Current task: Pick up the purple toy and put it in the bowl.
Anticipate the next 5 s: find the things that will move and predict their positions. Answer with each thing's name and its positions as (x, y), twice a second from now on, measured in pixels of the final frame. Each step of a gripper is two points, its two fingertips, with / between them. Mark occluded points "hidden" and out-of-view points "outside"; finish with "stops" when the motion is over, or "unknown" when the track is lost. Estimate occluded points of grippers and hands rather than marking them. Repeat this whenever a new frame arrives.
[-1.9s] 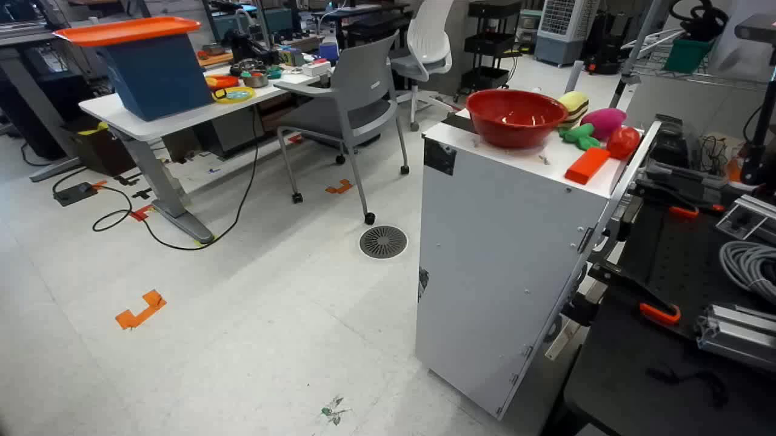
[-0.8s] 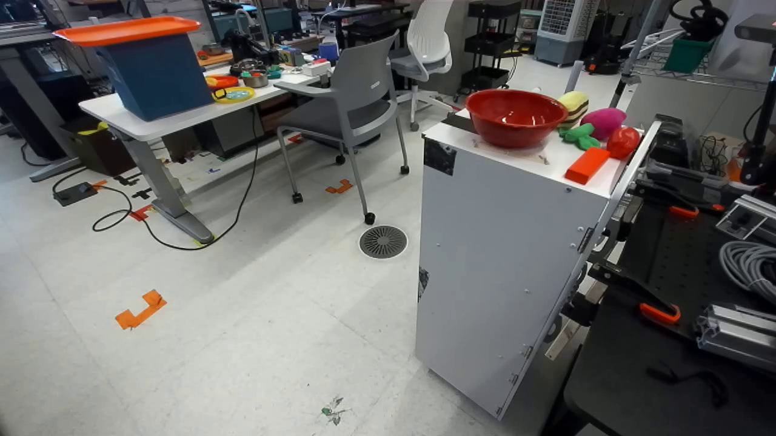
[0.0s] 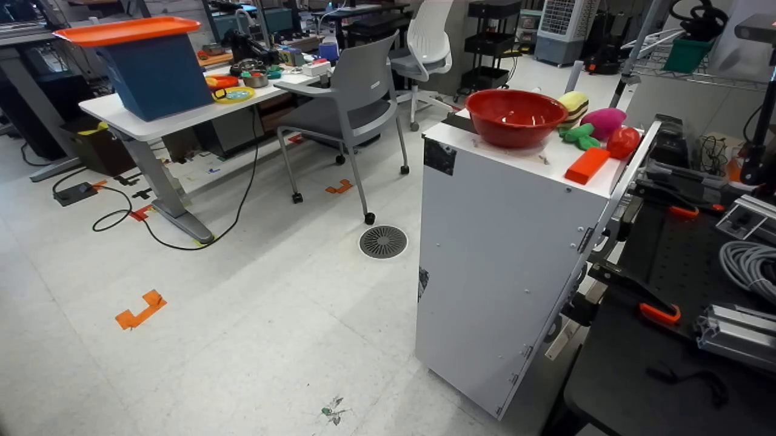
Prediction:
gripper: outside outside outside outside outside outside (704, 20)/(671, 22) (686, 49)/(650, 59) (687, 53)/(647, 70) (681, 65)/(635, 84) (667, 78)/(623, 97)

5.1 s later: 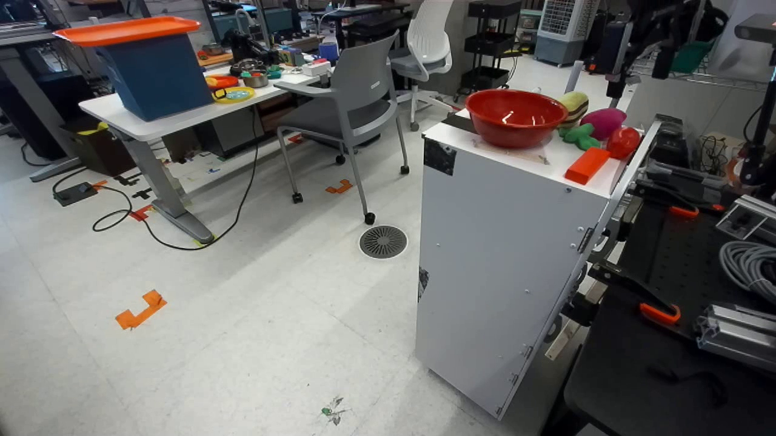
gripper: (657, 79)/(615, 97) (630, 91)/(593, 101) (629, 106)/(595, 116) (641, 112)/(607, 123) (653, 114)/(617, 124) (658, 110)/(621, 120) (676, 109)/(645, 120) (681, 96)/(647, 112) (679, 90)/(643, 110) (659, 89)/(625, 110) (642, 90)/(610, 109)

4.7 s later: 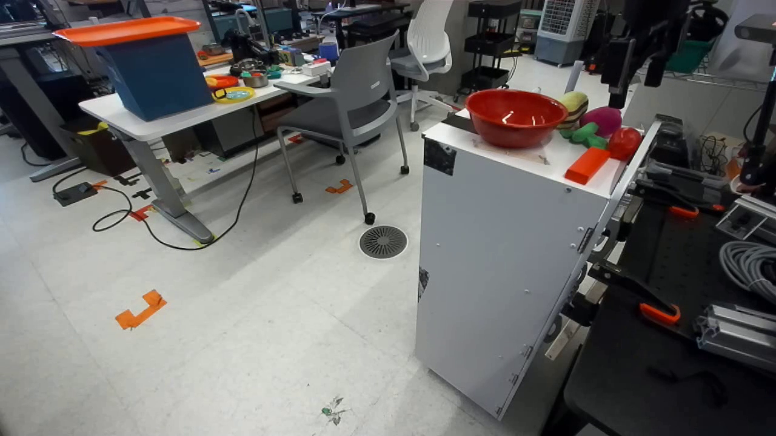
purple plush toy with green leaves: (594, 126) (594, 127) (594, 127) (596, 128) (603, 125) (598, 115) (592, 103) (590, 86) (588, 70) (569, 65) (549, 73)
gripper: (650, 87)/(617, 108) (638, 94)/(605, 113) (637, 104)/(602, 120) (634, 115)/(604, 129) (623, 124)/(613, 129) (620, 125)/(616, 127) (605, 103)/(602, 105) (601, 81)/(598, 83) (603, 68)/(599, 70) (580, 64)/(576, 67) (559, 74)/(555, 76)

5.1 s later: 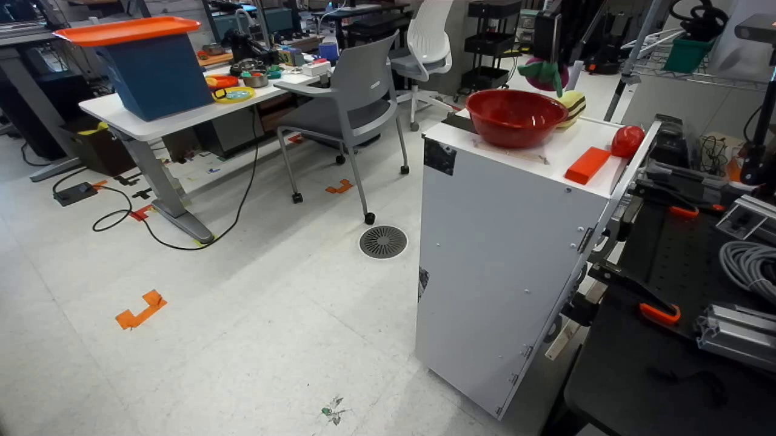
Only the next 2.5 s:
purple plush toy with green leaves: (544, 75) (528, 100) (523, 115) stops
gripper: (557, 75)/(553, 77) (557, 73)/(544, 80) (556, 51)/(528, 68) stops

